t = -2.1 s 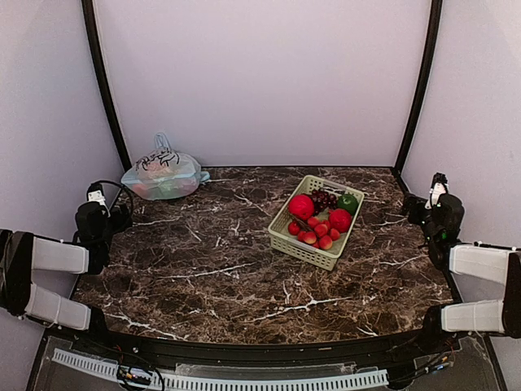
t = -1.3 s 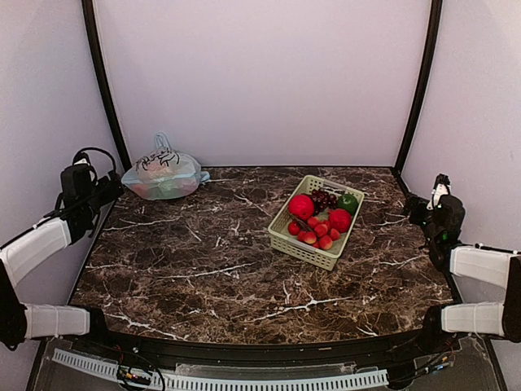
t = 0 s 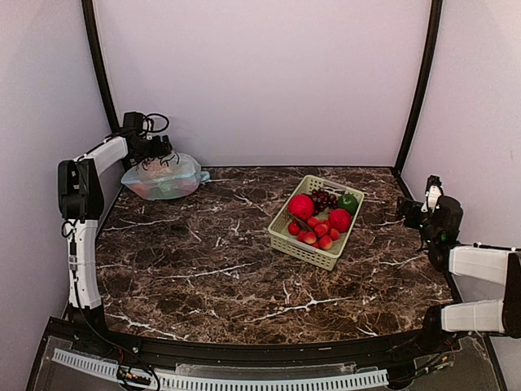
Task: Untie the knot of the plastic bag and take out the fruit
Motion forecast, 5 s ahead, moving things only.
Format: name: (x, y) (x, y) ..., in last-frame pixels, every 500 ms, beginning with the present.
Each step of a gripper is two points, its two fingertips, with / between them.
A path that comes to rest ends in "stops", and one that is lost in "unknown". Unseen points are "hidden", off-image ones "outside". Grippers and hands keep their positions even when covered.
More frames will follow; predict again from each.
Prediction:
light blue plastic bag: (164, 174) (162, 182) (159, 190) (160, 191) (160, 191) (168, 179) (190, 180) (219, 219) (222, 240) (217, 242) (217, 242)
robot's left gripper: (150, 154)/(172, 149) (156, 179)/(172, 176) (143, 181)/(163, 178) (145, 162)/(167, 157) (163, 179)/(174, 177) (168, 164)/(169, 164) (187, 155)/(187, 155) (218, 176)/(218, 176) (205, 232)/(208, 232) (160, 201)/(180, 199) (144, 174)/(165, 166)
robot's right gripper: (399, 197)/(426, 204) (398, 198)/(424, 204) (397, 198)/(424, 204) (397, 198)/(424, 204) (397, 198)/(423, 205) (397, 198)/(423, 205) (396, 198)/(422, 204) (371, 187)/(396, 186) (333, 182)/(357, 173) (278, 195)/(302, 181) (249, 193)/(274, 191)

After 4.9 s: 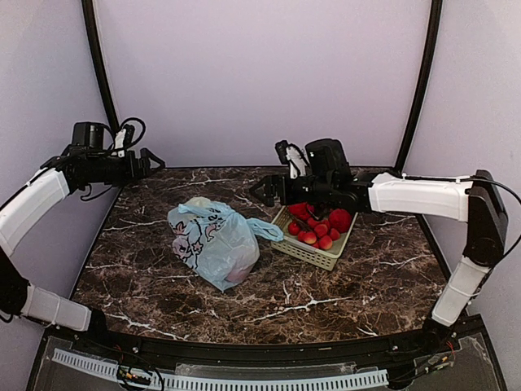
light blue plastic bag: (217, 242) (217, 242) (218, 234) (219, 226) (203, 256) (199, 283) (199, 282) (199, 281) (202, 278) (213, 267) (225, 256)
robot's left gripper: (143, 174)/(164, 165) (144, 181)/(166, 177) (140, 180)/(163, 178) (136, 176)/(159, 175) (138, 176)/(160, 175) (149, 179)/(171, 181) (159, 224)/(180, 227) (174, 253)/(196, 262) (186, 259)/(192, 262) (203, 237)/(204, 237) (203, 219)/(219, 223)
robot's right gripper: (250, 192)/(275, 189) (226, 206)/(249, 208) (215, 218)/(222, 219) (214, 194)/(214, 194) (193, 238)/(193, 237) (194, 273)/(202, 255) (226, 259)/(244, 239) (240, 274)/(257, 265) (239, 270)/(244, 268) (249, 225)/(250, 225) (251, 212)/(266, 206)

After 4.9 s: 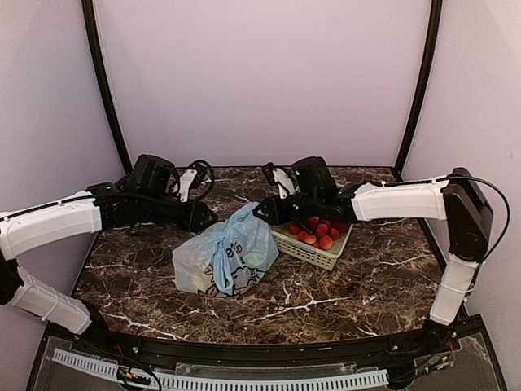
robot's left gripper: (209, 217)/(217, 219) (195, 224)/(217, 231) (200, 233)/(219, 239) (207, 238)/(216, 240) (212, 241)/(218, 242) (212, 242)/(215, 243) (214, 241)/(214, 241) (194, 227)/(195, 227) (183, 230)/(186, 230) (182, 195)/(198, 201) (214, 214)/(229, 227)
robot's right gripper: (253, 213)/(262, 210) (243, 217)/(262, 205) (231, 230)/(249, 217) (224, 247)/(240, 234) (229, 239)/(230, 239) (229, 238)/(229, 238) (234, 235)/(234, 234) (247, 224)/(247, 224) (251, 225)/(254, 224) (247, 211)/(263, 205) (249, 213)/(266, 207)

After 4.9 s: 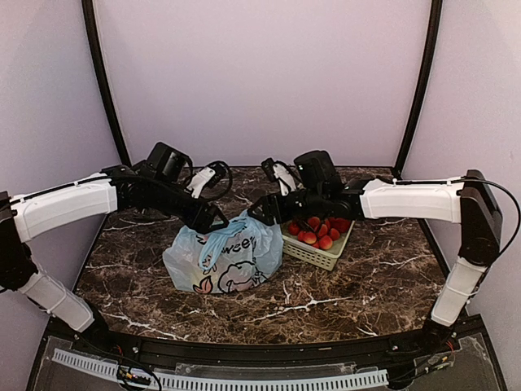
robot's left gripper: (211, 212)/(227, 224) (218, 220)/(227, 228) (222, 228)/(222, 229) (222, 228)/(222, 228) (214, 218)/(214, 218) (185, 206)/(185, 206) (179, 202)/(190, 204) (176, 193)/(197, 189) (182, 197)/(201, 186) (190, 200)/(206, 188) (199, 205)/(205, 200)
robot's right gripper: (249, 212)/(266, 207) (246, 218)/(264, 212) (237, 220)/(253, 214) (237, 223)/(246, 220) (248, 221)/(249, 221) (266, 223)/(266, 223) (260, 215)/(274, 212) (233, 220)/(250, 202) (215, 241)/(224, 212) (213, 244)/(217, 221) (215, 240)/(217, 231)

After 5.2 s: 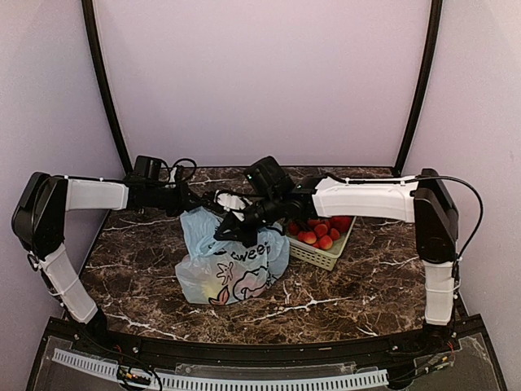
light blue plastic bag: (230, 257) (231, 249) (224, 209) (223, 223) (222, 227) (223, 226) (222, 183) (212, 211) stops
robot's left gripper: (203, 202)/(203, 202) (185, 150)/(185, 150) (168, 137)/(173, 132) (184, 177)/(196, 167) (214, 175)/(231, 169) (224, 181)/(224, 181) (195, 117)/(195, 117) (183, 189)/(183, 189) (162, 192)/(173, 191) (167, 164)/(184, 163) (217, 154)/(238, 159)
robot's right gripper: (216, 239)/(216, 238) (235, 171)/(235, 171) (254, 133)/(254, 133) (265, 190)/(265, 190) (269, 196)/(269, 196) (271, 182)/(271, 182) (264, 121)/(264, 121) (257, 198)/(257, 198) (258, 216)/(262, 213) (263, 205)/(281, 184) (256, 220)/(273, 189)

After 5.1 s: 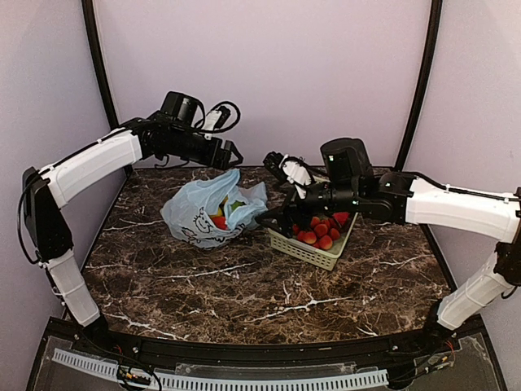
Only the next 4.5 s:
light blue plastic bag: (213, 212) (213, 213) (212, 216) (208, 213) (206, 213) (209, 207) (215, 200) (218, 220) stops
robot's left gripper: (220, 155)/(241, 160) (224, 171)/(243, 179) (229, 188)/(230, 188) (206, 174)/(206, 174) (207, 176)/(207, 176) (203, 174)/(204, 174) (159, 146)/(159, 146) (156, 187)/(157, 187) (158, 195)/(159, 195) (161, 194)/(161, 194)
robot's right gripper: (256, 220)/(273, 190) (257, 223)/(273, 192) (247, 226)/(264, 191) (228, 224)/(240, 185) (226, 239)/(234, 200) (225, 209)/(230, 197) (276, 143)/(276, 143) (289, 210)/(290, 210) (289, 181)/(314, 177) (260, 141)/(290, 126)

